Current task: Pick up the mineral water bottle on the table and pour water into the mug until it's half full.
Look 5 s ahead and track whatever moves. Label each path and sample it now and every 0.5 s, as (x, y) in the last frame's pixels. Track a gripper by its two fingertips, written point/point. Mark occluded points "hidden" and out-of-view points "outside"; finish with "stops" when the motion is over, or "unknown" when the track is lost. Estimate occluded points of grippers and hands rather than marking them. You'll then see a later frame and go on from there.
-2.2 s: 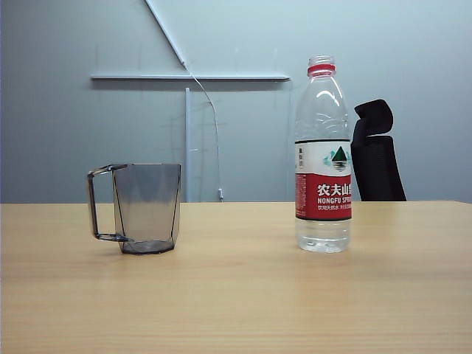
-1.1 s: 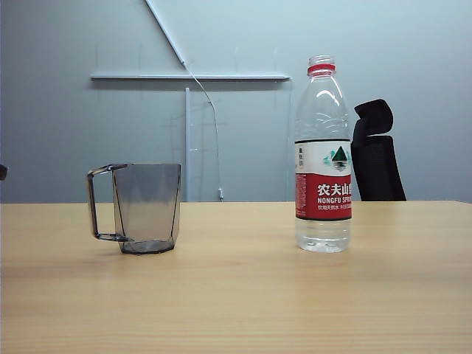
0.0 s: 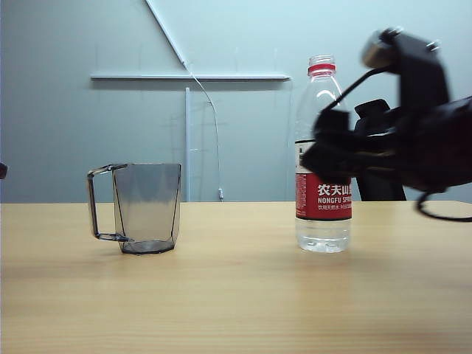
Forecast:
clear water bottle with red label: (323, 159) (322, 158) (322, 158) (321, 158) (312, 152) (274, 132) (242, 131) (231, 142) (233, 148) (235, 151) (240, 146)
robot's left gripper: (5, 172)/(5, 172) (5, 173)/(5, 173) (5, 172)/(5, 172) (5, 172)/(5, 172) (2, 151)/(2, 151) outside stops
robot's right gripper: (311, 162)/(371, 168) (291, 171)/(348, 175) (286, 168)/(340, 172) (295, 170)/(332, 173) (292, 169)/(325, 166) (254, 158)/(280, 144) (235, 152)/(253, 132) (220, 176)/(230, 148) (224, 176)/(230, 147) (241, 176)/(241, 145) (245, 168)/(245, 138)

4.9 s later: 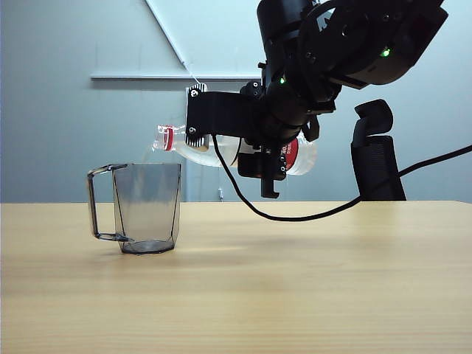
clear water bottle with red label: (239, 146) (242, 147) (244, 146) (244, 145) (243, 143) (243, 141) (243, 140) (238, 139) (239, 137) (249, 132) (261, 120)
robot's right gripper: (245, 169)/(246, 138) (249, 168)/(248, 137) (251, 167)/(247, 135) (252, 166)/(247, 134) (252, 165)/(247, 133) (251, 161)/(246, 129) (251, 161)/(247, 129) (247, 160)/(245, 128) (245, 162)/(246, 129) (240, 150)/(248, 132) (232, 126)/(251, 115)

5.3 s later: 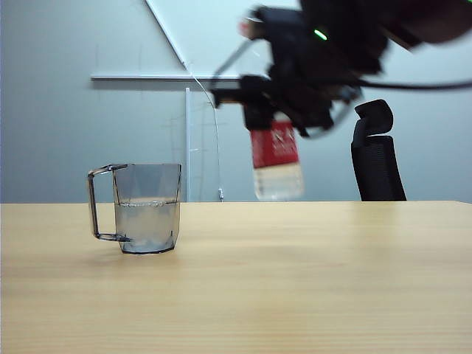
clear water bottle with red label: (268, 112) (294, 139) (307, 155) (311, 158) stops
robot's right gripper: (251, 125)/(274, 124) (287, 160)/(310, 162) (286, 168)/(311, 169) (278, 174)/(323, 173) (287, 167)/(349, 166) (291, 142)/(365, 138) (349, 65)/(354, 66) (367, 40)/(369, 40) (371, 53)/(372, 53) (465, 55)/(467, 56) outside

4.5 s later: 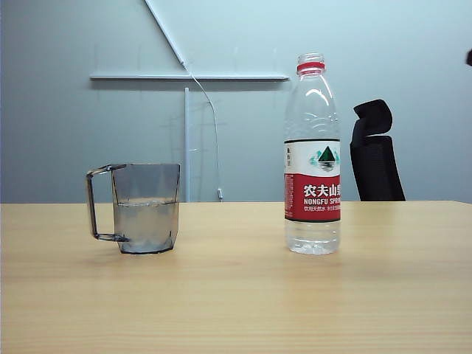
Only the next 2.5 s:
robot's right gripper: (462, 54)/(463, 55) outside outside stops

